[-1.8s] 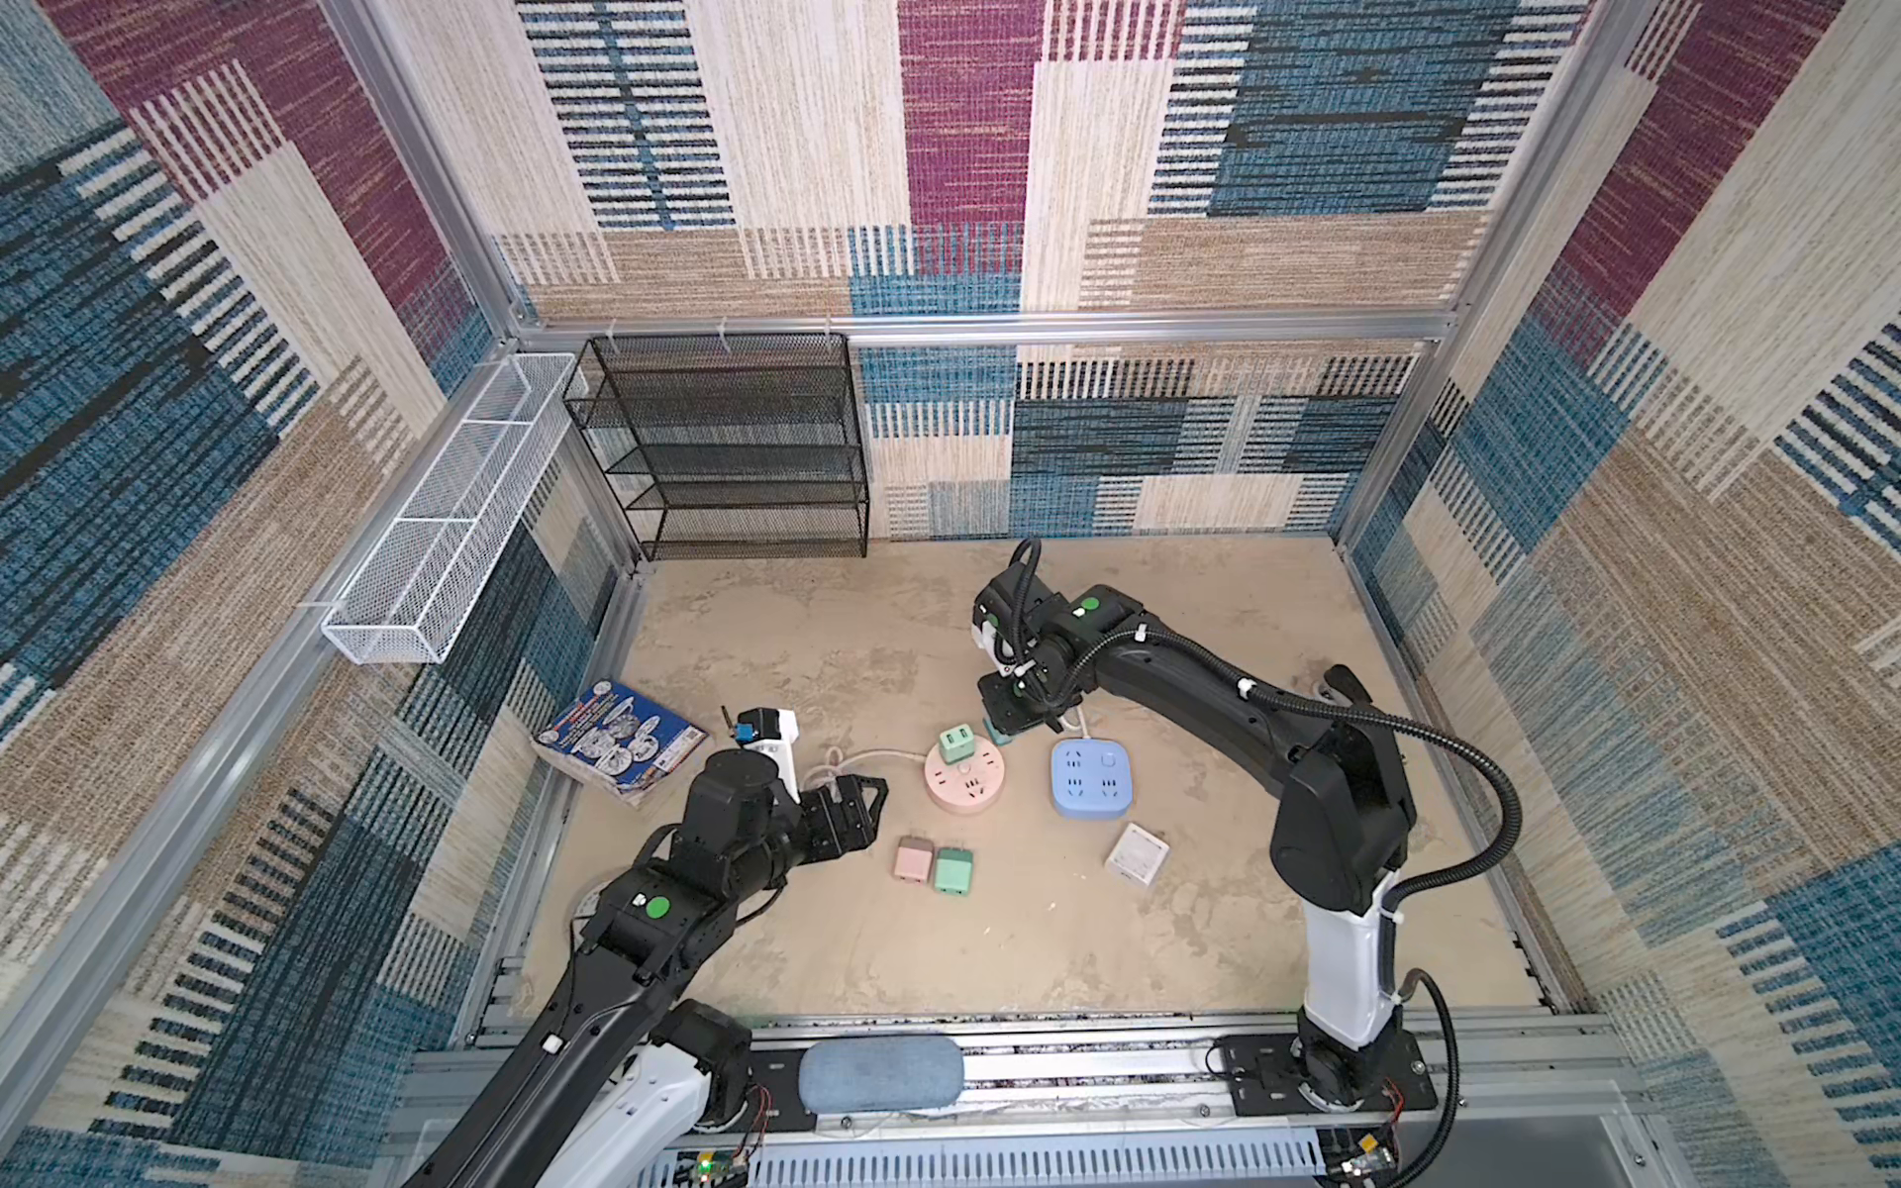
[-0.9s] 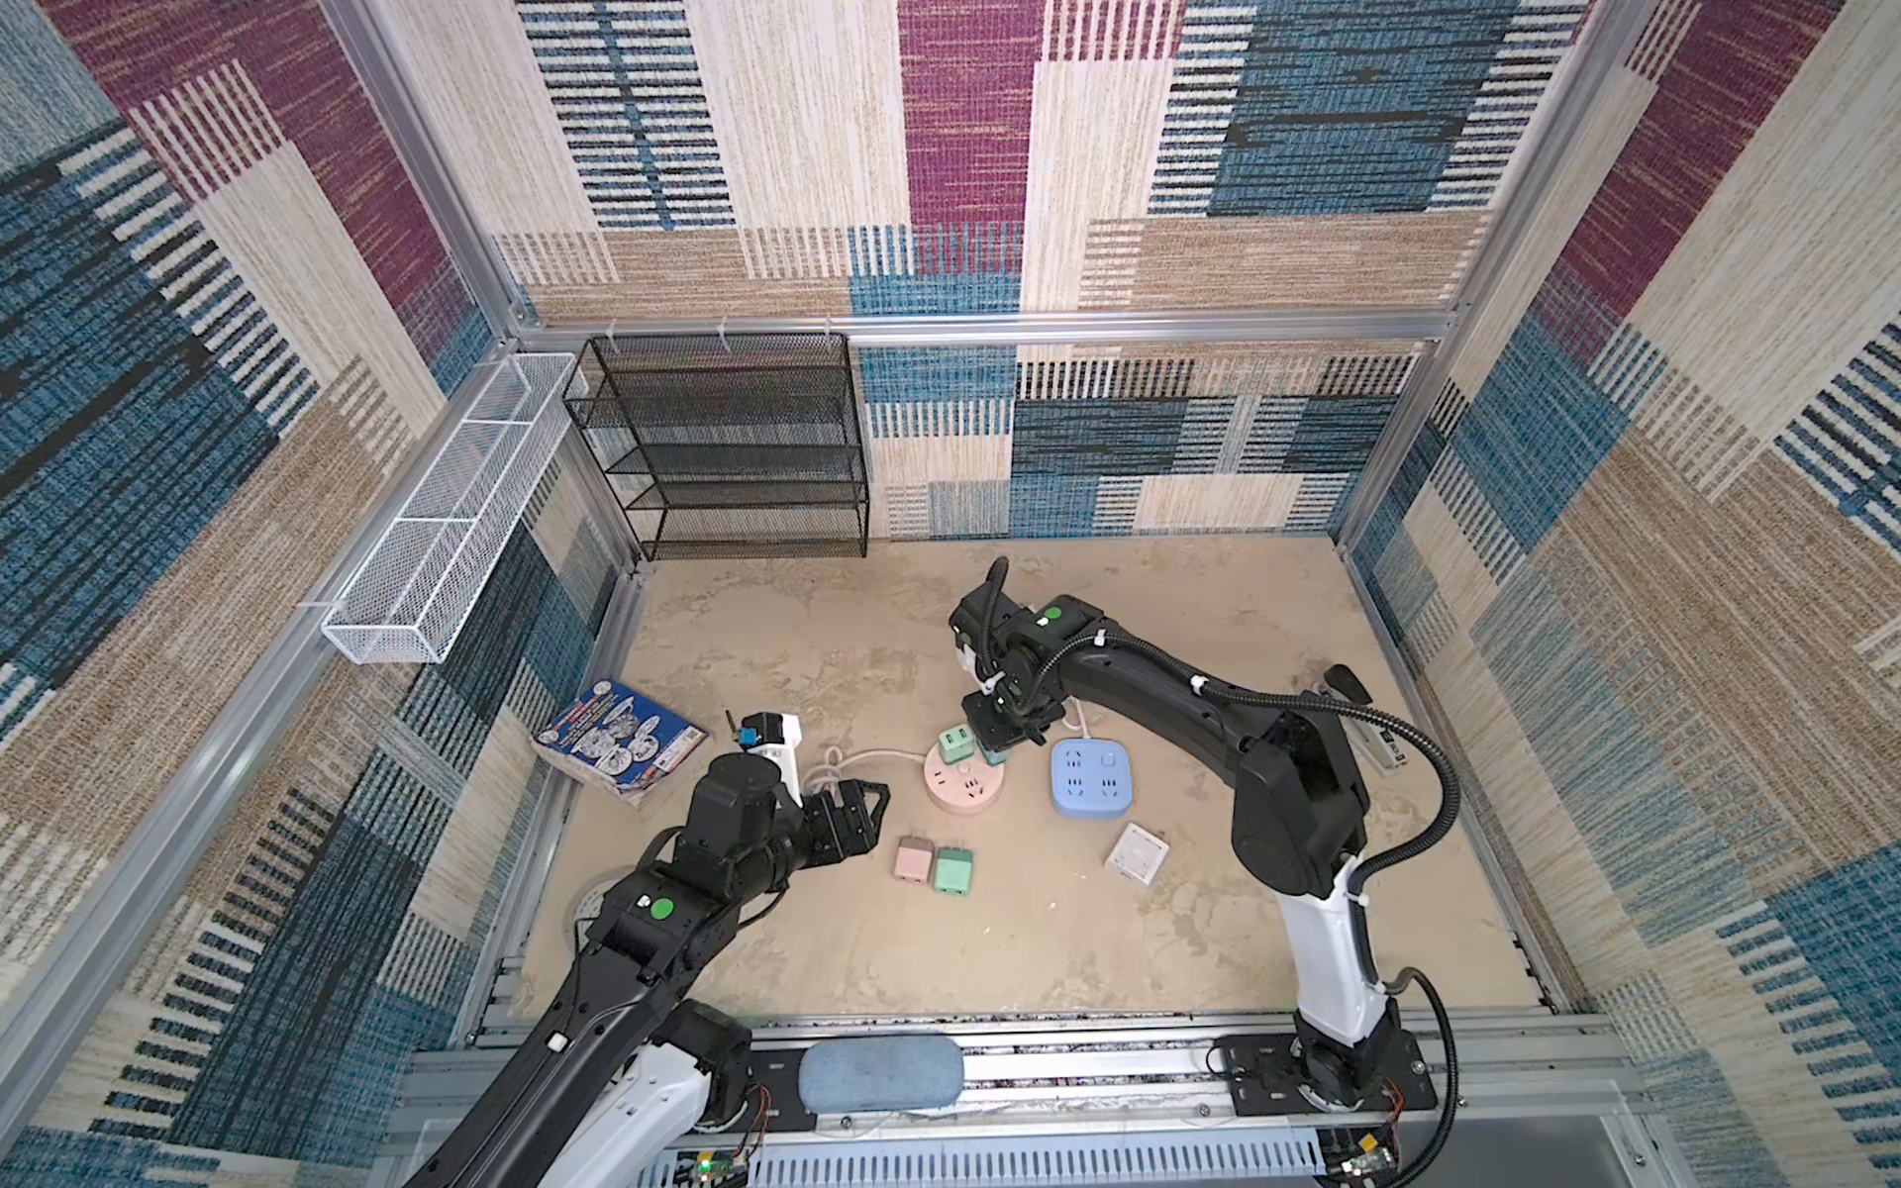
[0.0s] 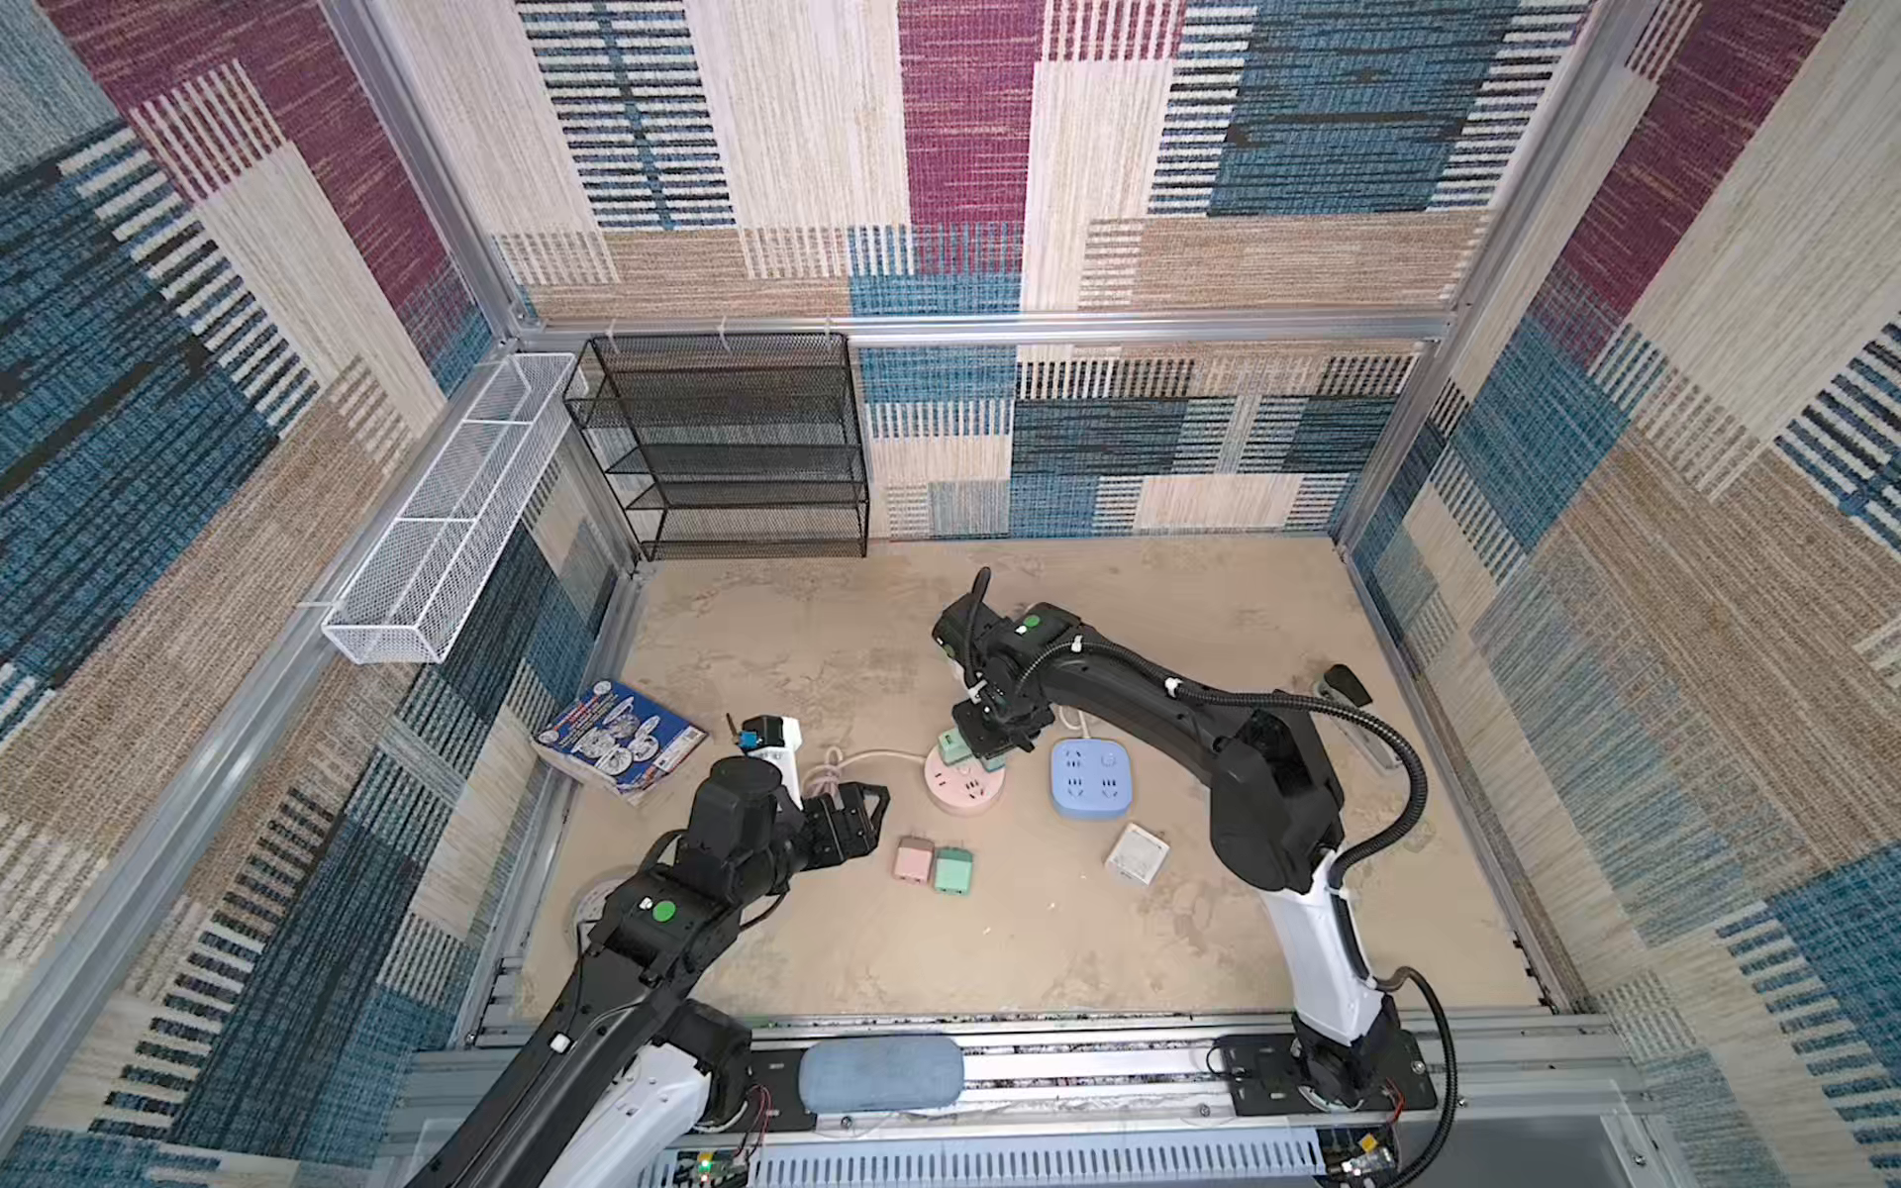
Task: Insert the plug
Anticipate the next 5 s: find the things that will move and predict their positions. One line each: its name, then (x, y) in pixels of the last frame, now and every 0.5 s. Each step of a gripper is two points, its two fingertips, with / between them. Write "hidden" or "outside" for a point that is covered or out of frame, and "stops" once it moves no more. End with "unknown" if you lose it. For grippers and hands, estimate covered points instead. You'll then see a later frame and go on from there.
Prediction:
robot's right gripper: (982, 752)/(999, 744) (982, 759)/(999, 750) (974, 755)/(1006, 740) (970, 800)/(1006, 786) (938, 833)/(1008, 804) (921, 849)/(994, 822) (935, 866)/(989, 846) (934, 878)/(983, 859) (945, 878)/(990, 858) stops

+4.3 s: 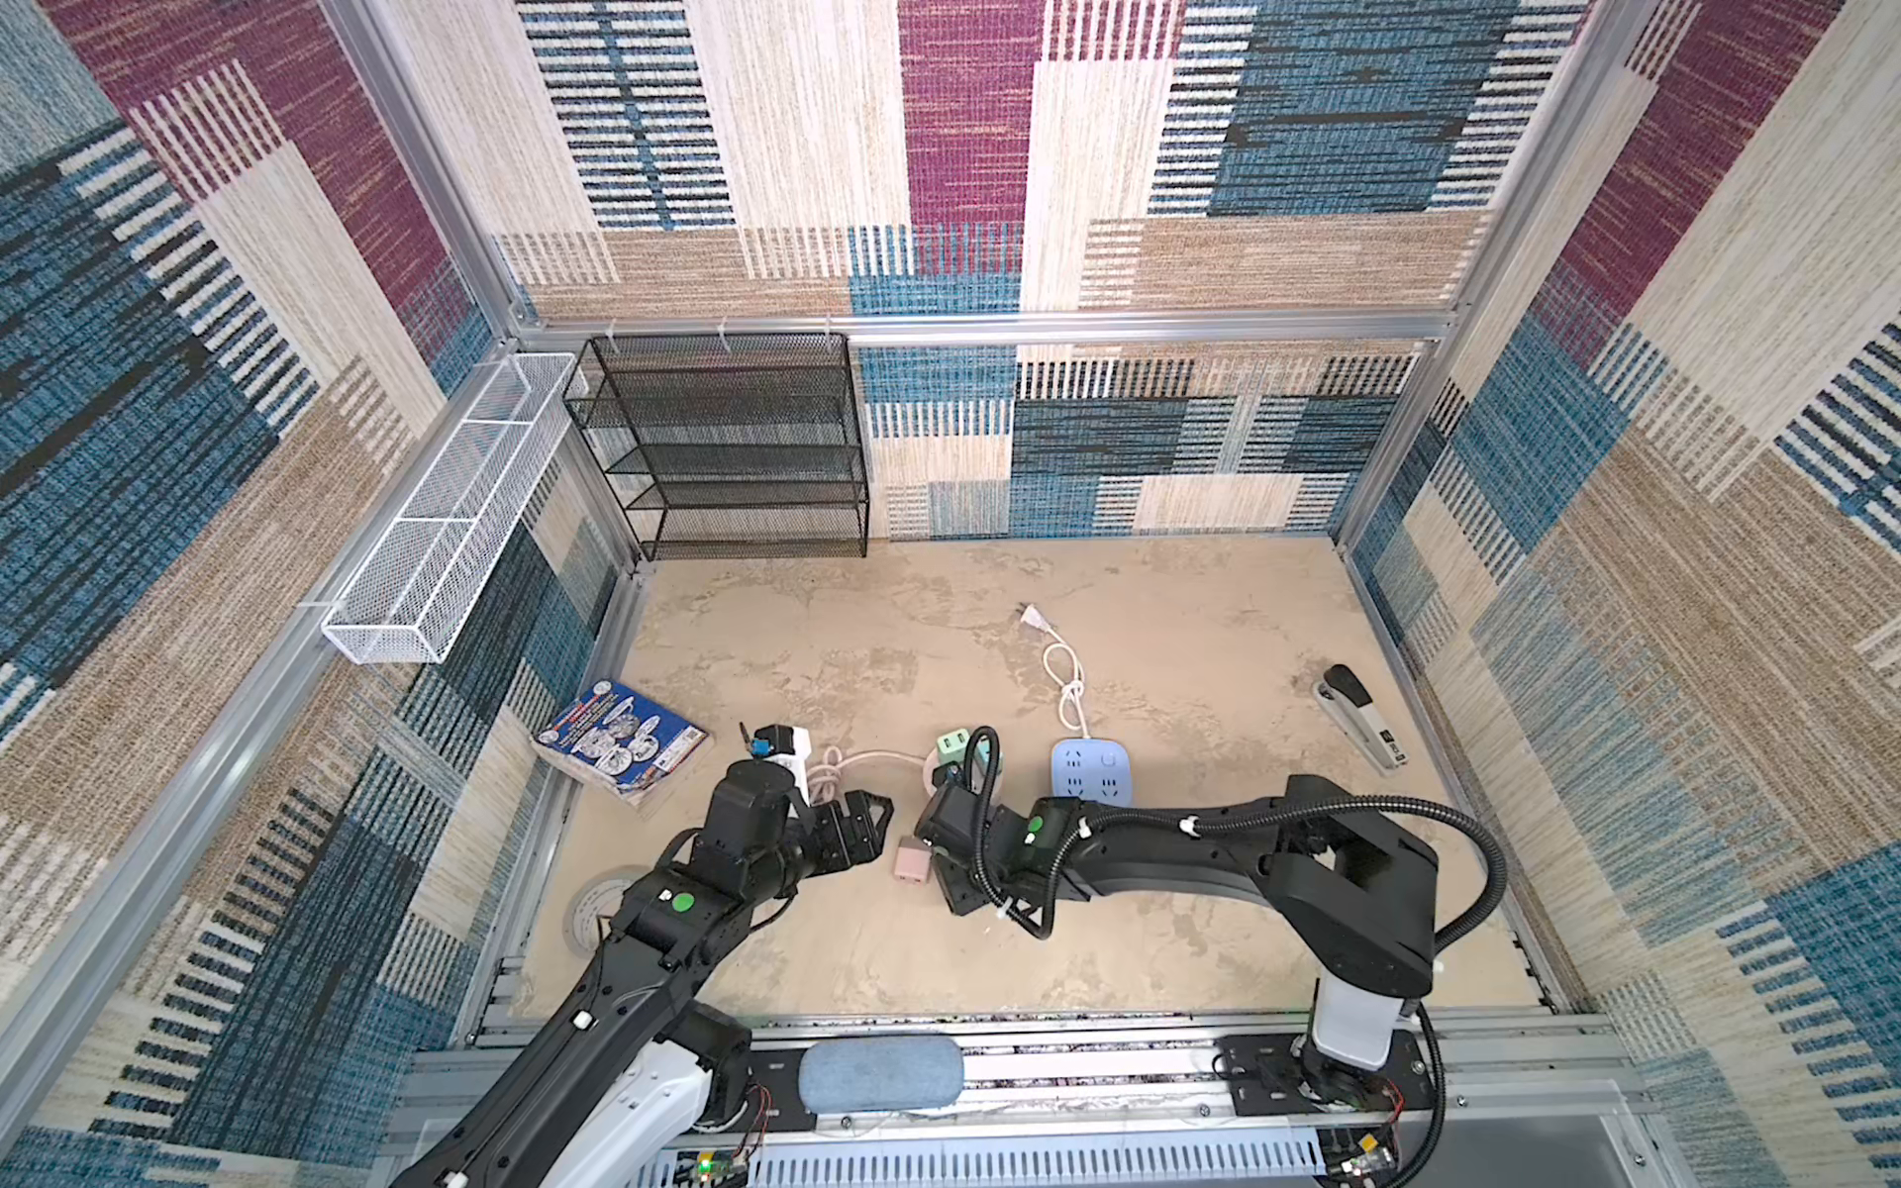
green plug adapter: hidden hidden hidden (950, 845) (947, 840) (946, 839) (945, 838) (941, 830) (926, 811) (916, 776) (921, 756)
robot's left gripper: (829, 821)/(890, 805) (833, 826)/(892, 810) (843, 835)/(897, 821) (902, 845)/(943, 834) (924, 848)/(953, 838) (933, 844)/(952, 838) (940, 839)/(951, 834) (932, 827)/(945, 822) (910, 815)/(922, 808) (894, 776)/(901, 767) (905, 755)/(909, 746)
robot's right gripper: (944, 878)/(983, 859) (949, 881)/(978, 865) (953, 872)/(980, 854) (943, 868)/(969, 847) (939, 867)/(964, 845) (934, 867)/(960, 844) (935, 862)/(961, 839) (917, 859)/(969, 814) (970, 775)/(1008, 760) (940, 781)/(966, 776) (945, 766)/(962, 766)

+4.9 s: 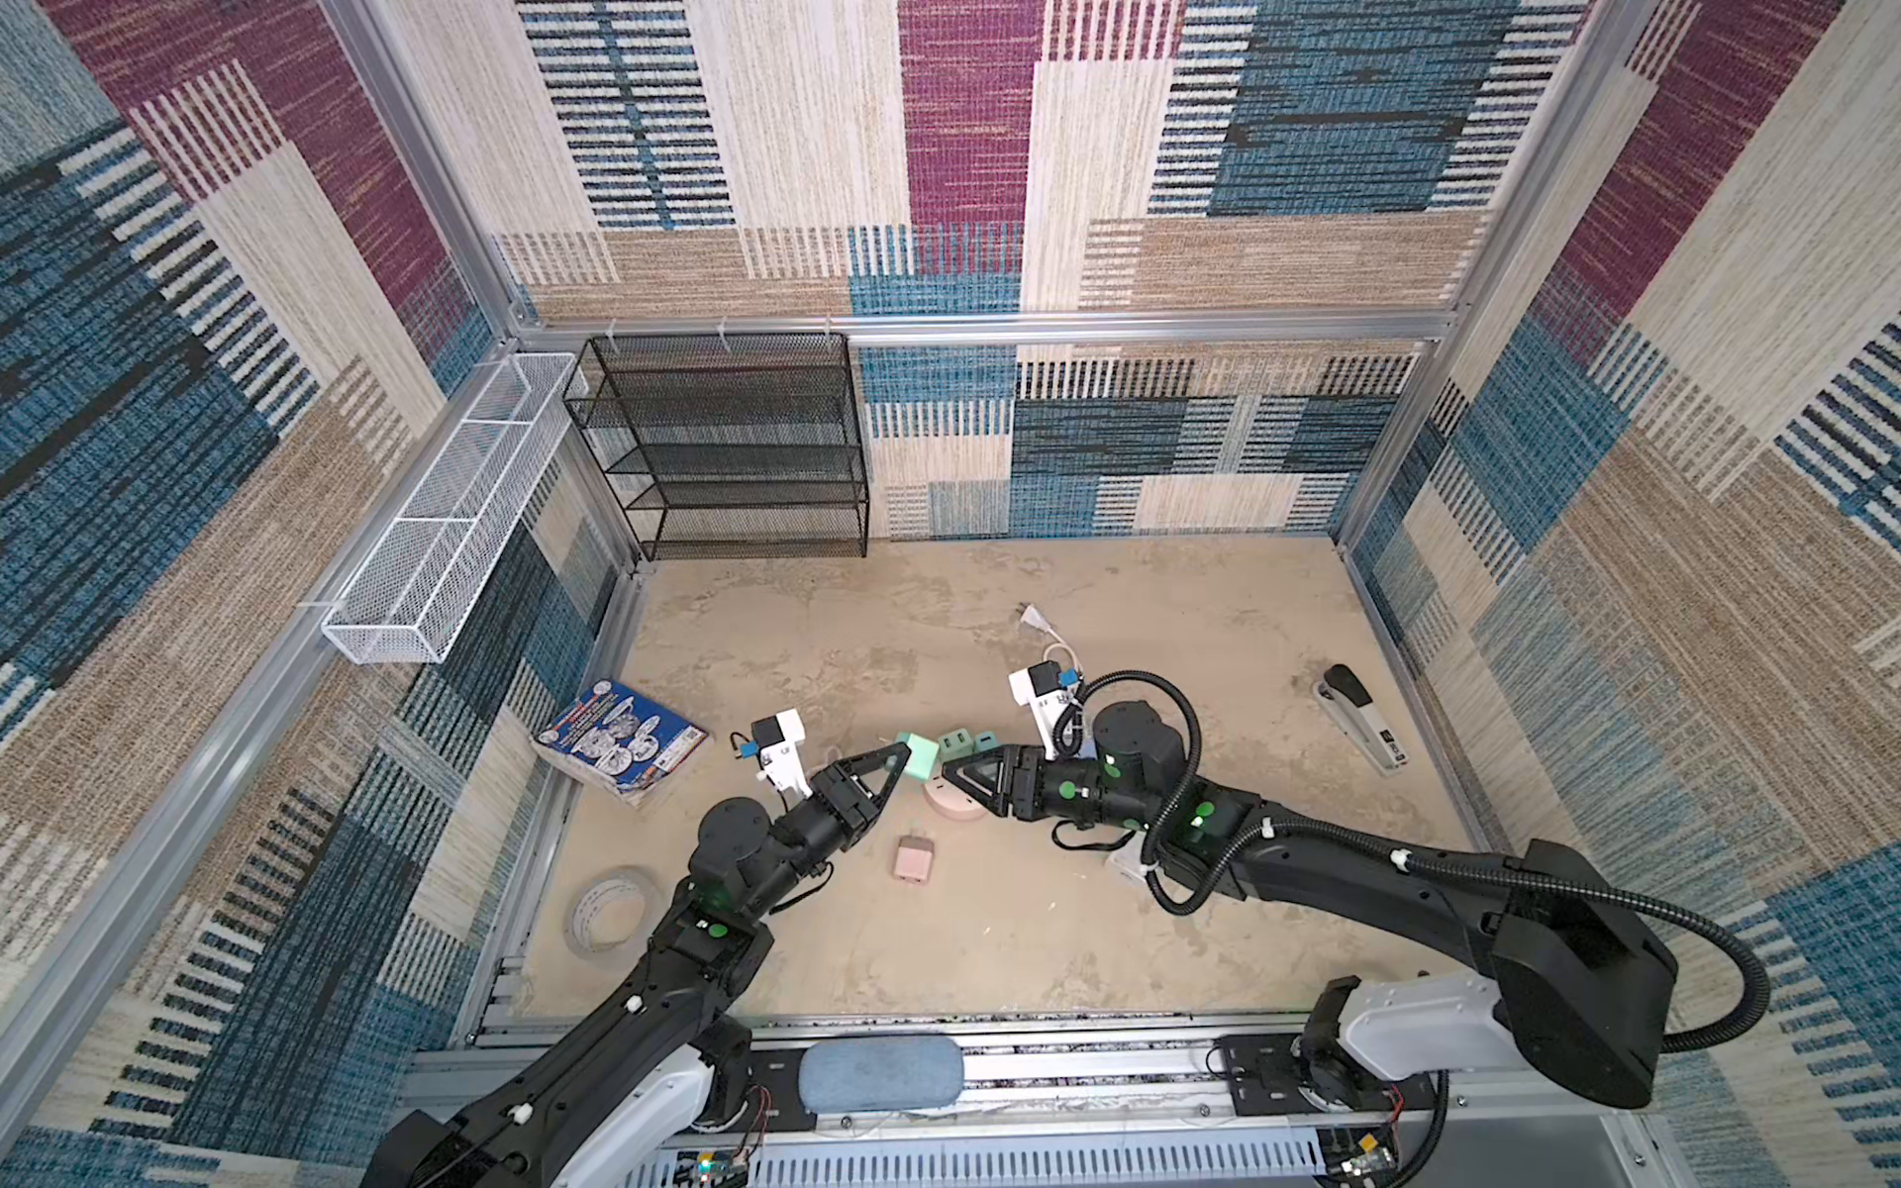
robot's left gripper: (902, 757)/(906, 749) (918, 751)/(920, 743) (921, 751)/(922, 744) (916, 745)/(916, 737) (842, 751)/(872, 729) (806, 789)/(868, 767) (822, 803)/(883, 784) stops
robot's right gripper: (945, 769)/(964, 768) (939, 769)/(950, 771) (933, 755)/(939, 758) (929, 746)/(932, 749) (924, 734)/(935, 734) (956, 743)/(972, 739) (938, 760)/(955, 753) stops

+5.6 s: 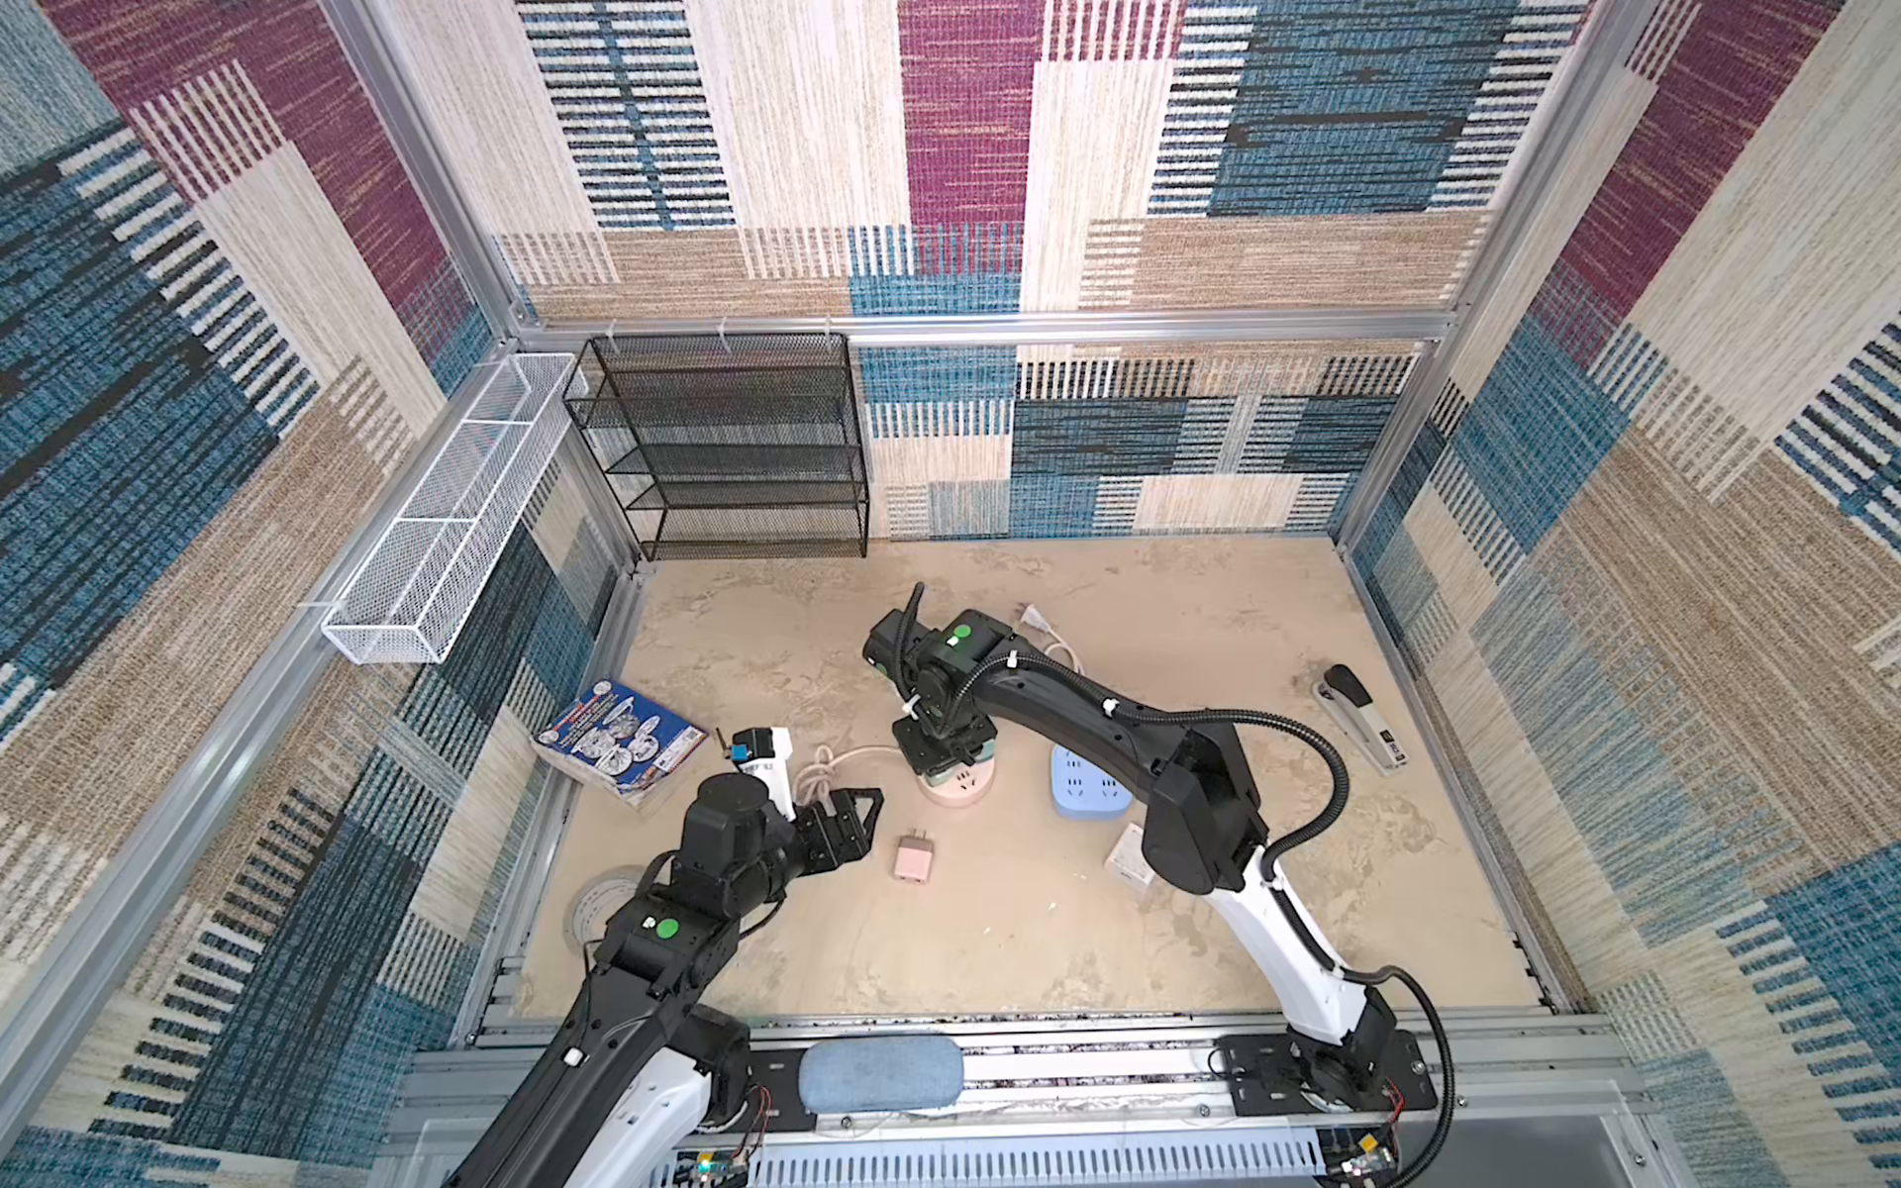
teal plug adapter: (983, 748) (974, 734) hidden hidden hidden (1048, 791) stops
green plug adapter: (936, 763) (927, 745) (927, 745) hidden hidden (1001, 809) stops
round pink power strip: (954, 769) (947, 751) (956, 758) (993, 788) (1011, 806) (1021, 814) (1018, 808) stops
robot's right gripper: (932, 768)/(949, 760) (926, 753)/(943, 745) (931, 760)/(948, 752) (975, 801)/(993, 792) (998, 826)/(1015, 816) (999, 835)/(1017, 826) (977, 819)/(1016, 799) (977, 807)/(1009, 792) (984, 801)/(998, 794) (984, 810)/(1001, 800) (984, 818)/(1002, 809)

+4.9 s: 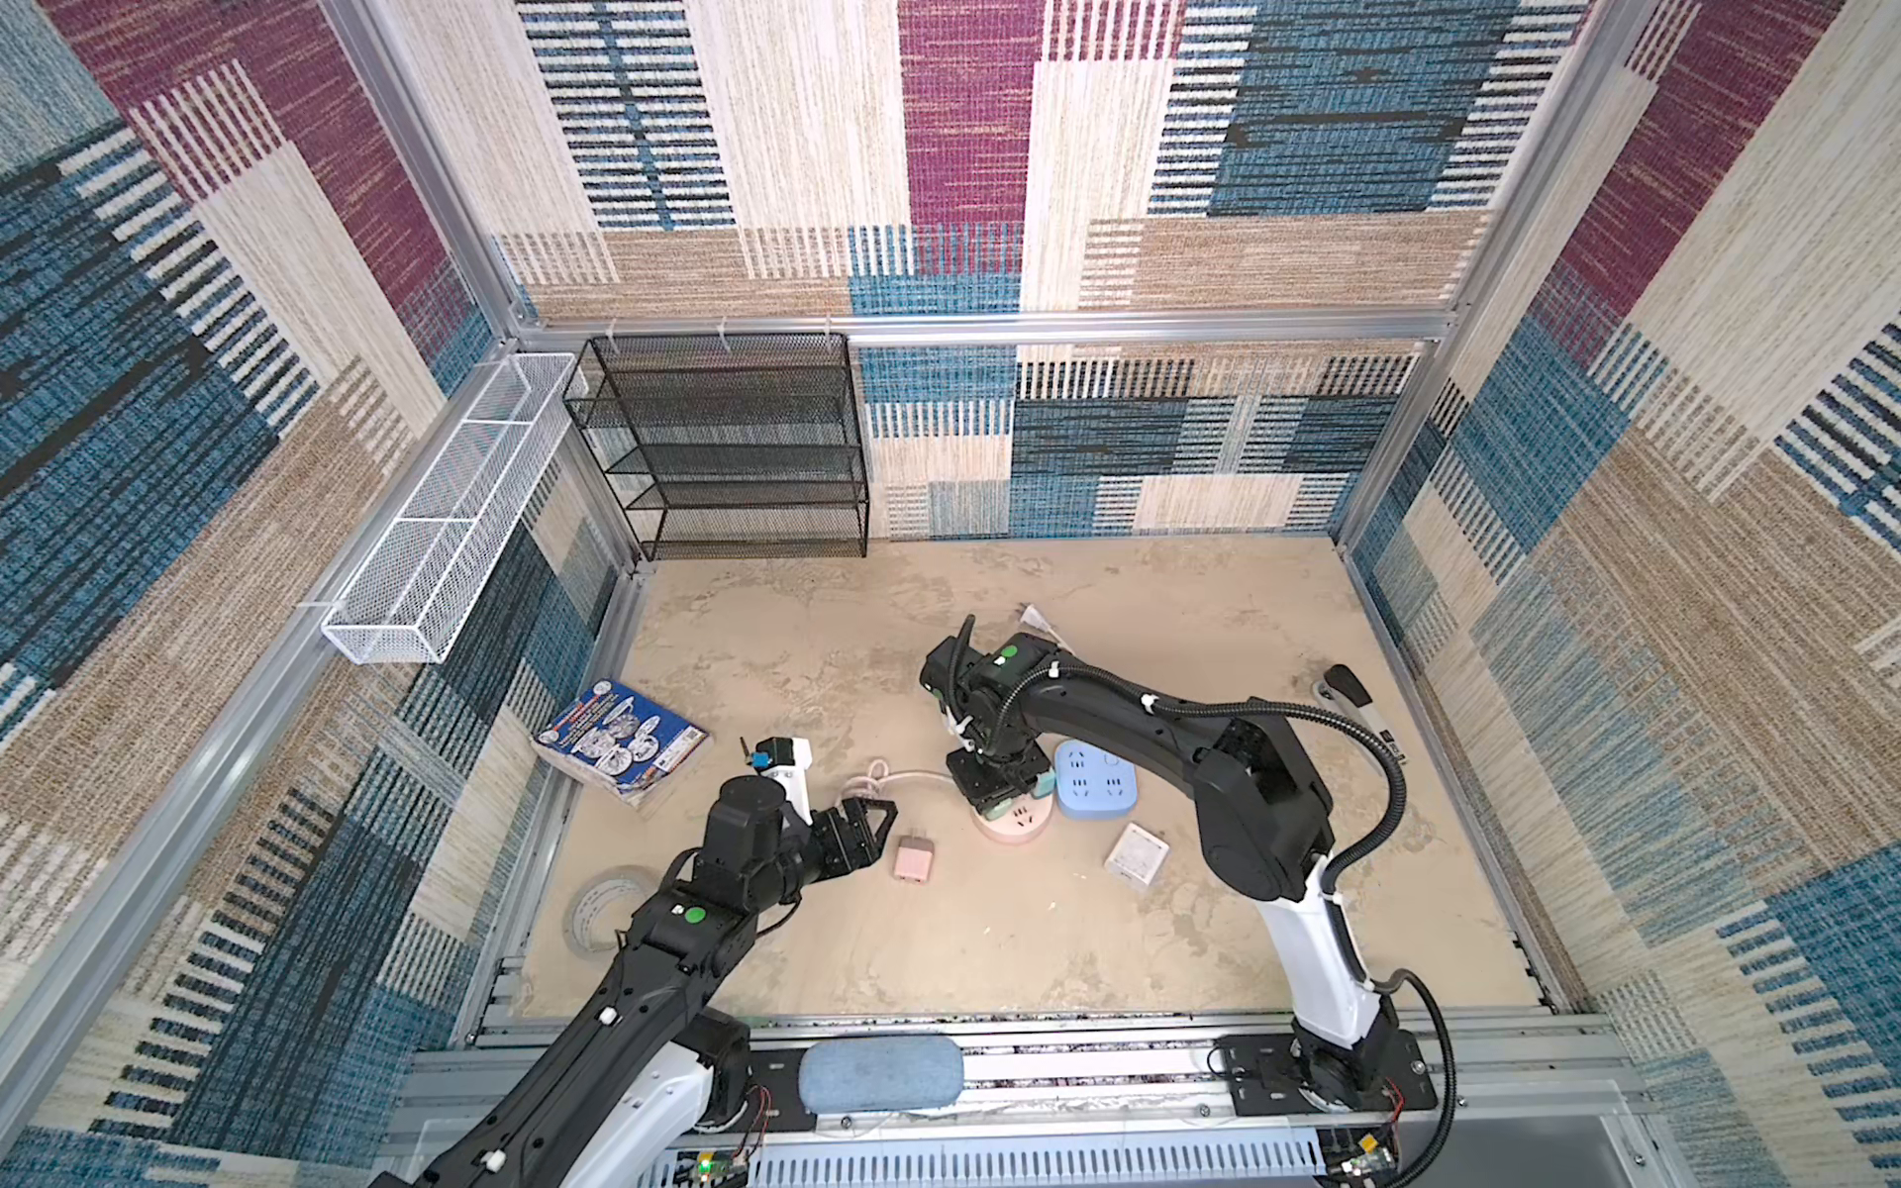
robot's right gripper: (984, 816)/(1002, 808) (977, 813)/(1002, 800) (969, 805)/(1004, 787) (982, 792)/(996, 786) (975, 789)/(992, 780) (975, 789)/(992, 781) (972, 786)/(992, 776) (971, 756)/(1004, 740) (989, 736)/(997, 732) (989, 744)/(992, 742) (979, 749)/(1000, 741)

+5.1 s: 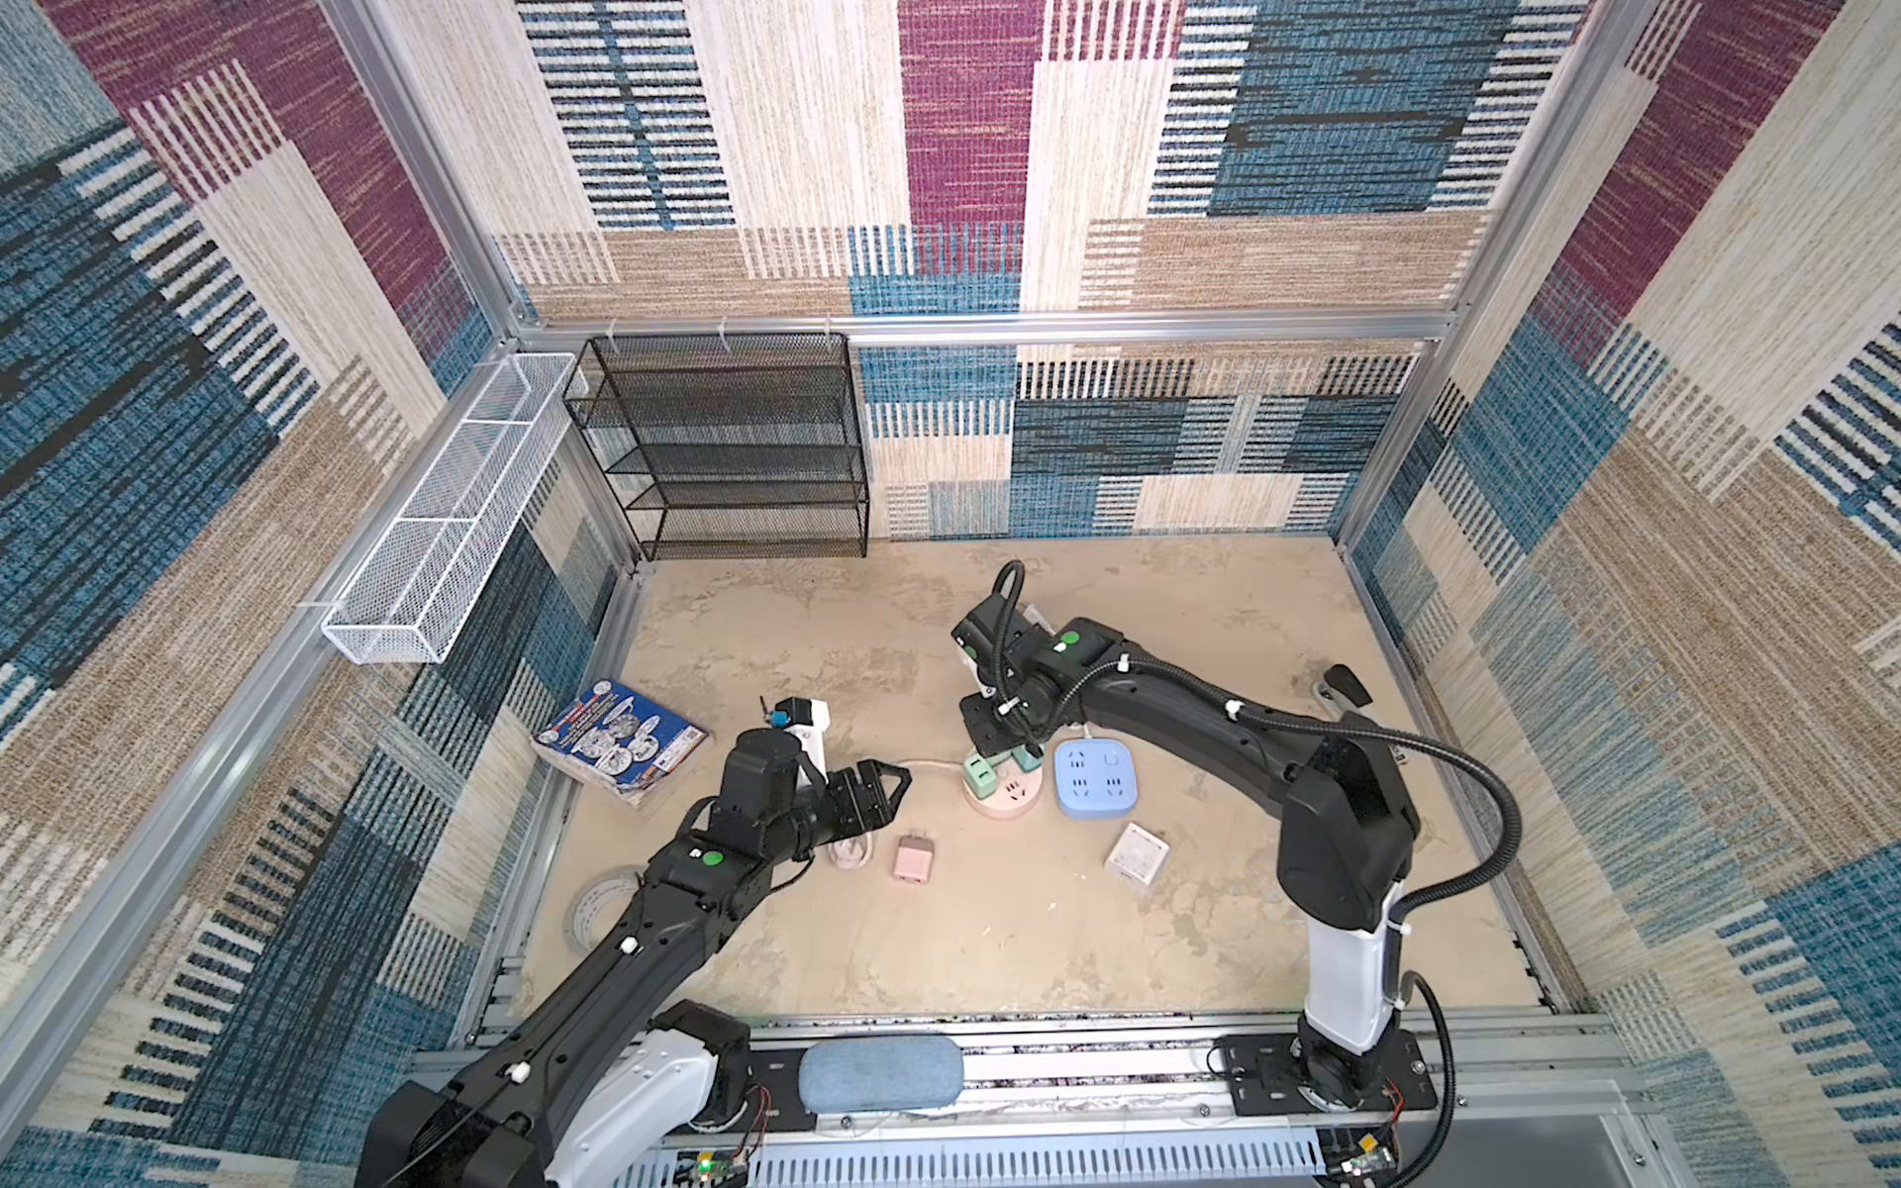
teal plug adapter: (1028, 754) (1025, 751) hidden hidden (1001, 722) stops
pink plug adapter: (912, 858) (912, 858) (912, 858) (912, 858) (912, 858) (912, 858) hidden hidden hidden hidden (918, 740)
robot's left gripper: (861, 790)/(908, 776) (857, 780)/(906, 766) (857, 790)/(905, 775) (864, 817)/(916, 805) (877, 836)/(940, 836) (892, 841)/(950, 848) (895, 852)/(946, 860) (906, 876)/(959, 882) (911, 860)/(961, 865) (918, 853)/(944, 856) (900, 796)/(931, 784)
robot's right gripper: (976, 736)/(1004, 726) (1022, 817)/(1048, 806) (965, 790)/(986, 780) (958, 766)/(987, 753) (977, 767)/(1015, 752) (1005, 762)/(1041, 752) (1021, 761)/(1057, 752) stops

